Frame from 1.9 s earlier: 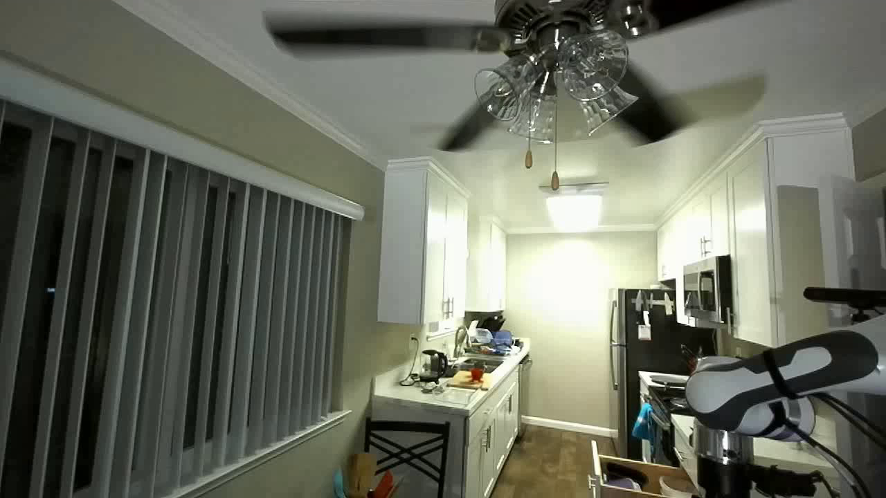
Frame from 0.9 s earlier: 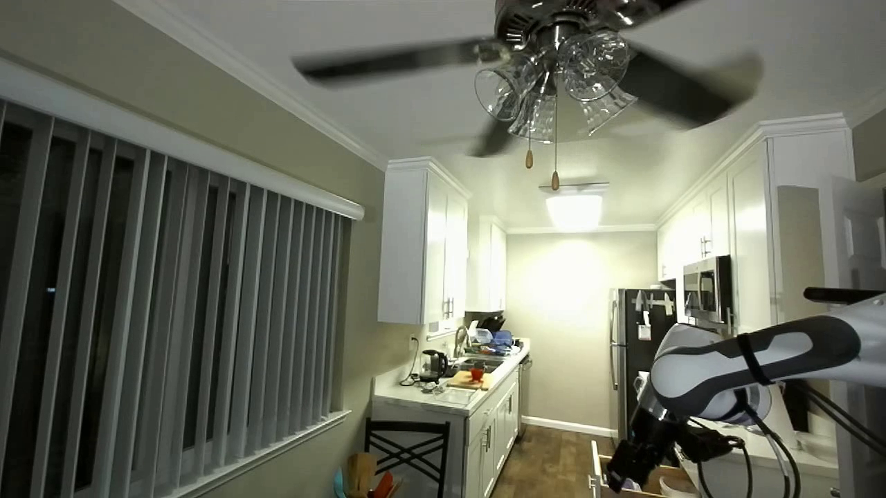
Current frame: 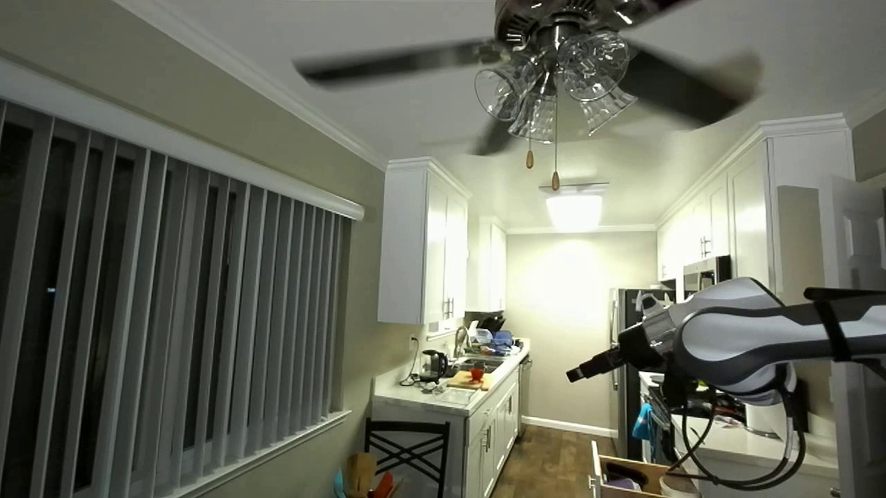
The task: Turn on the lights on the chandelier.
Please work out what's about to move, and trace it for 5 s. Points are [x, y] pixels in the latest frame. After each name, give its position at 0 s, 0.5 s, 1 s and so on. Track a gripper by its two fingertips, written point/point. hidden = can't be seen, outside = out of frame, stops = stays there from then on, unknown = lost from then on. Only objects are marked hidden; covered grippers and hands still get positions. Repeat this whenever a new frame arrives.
gripper: [588, 370]/[570, 378] [574, 291]/[554, 294] [574, 283]/[554, 284] [585, 239]/[562, 243] [583, 186]/[555, 192] [573, 171]/[543, 179] [558, 174]/[537, 180] [550, 176]/[543, 177] [546, 183]/[544, 184] [545, 201]/[543, 202] [550, 200]/[536, 205]

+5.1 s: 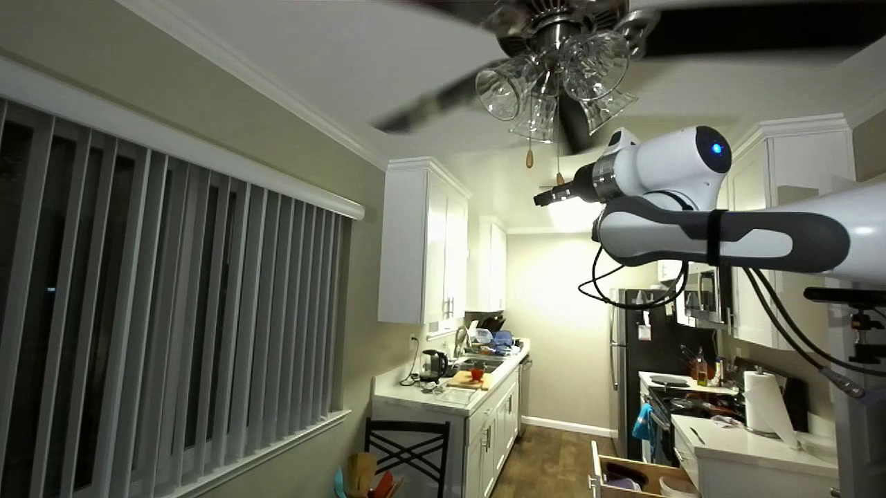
gripper: [555, 196]/[537, 202] [572, 171]/[542, 179] [567, 170]/[536, 179] [568, 169]/[536, 178] [572, 176]/[540, 186] [572, 176]/[540, 185] [566, 177]/[535, 184] [571, 176]/[540, 184] [553, 177]/[538, 181] [546, 178]/[540, 180] [549, 188]/[543, 189]

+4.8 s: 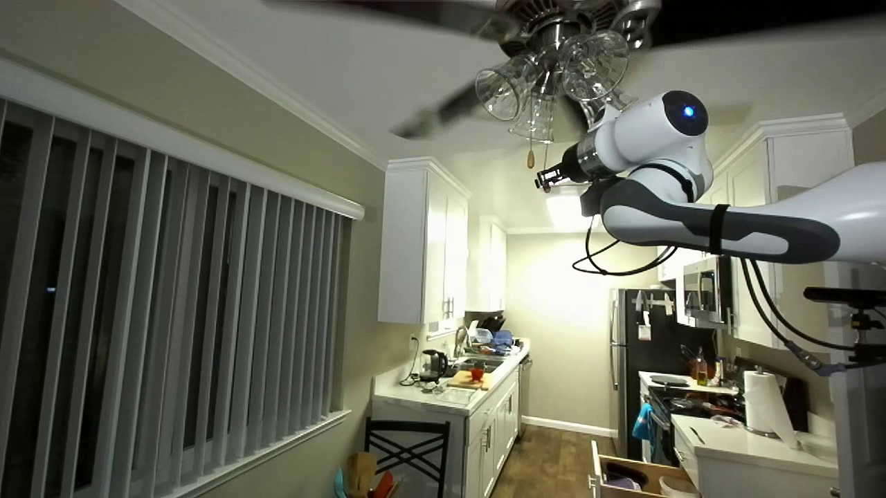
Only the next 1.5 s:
gripper: [545, 183]/[539, 185] [554, 189]/[548, 190] [558, 180]/[552, 182] [571, 176]/[553, 180]

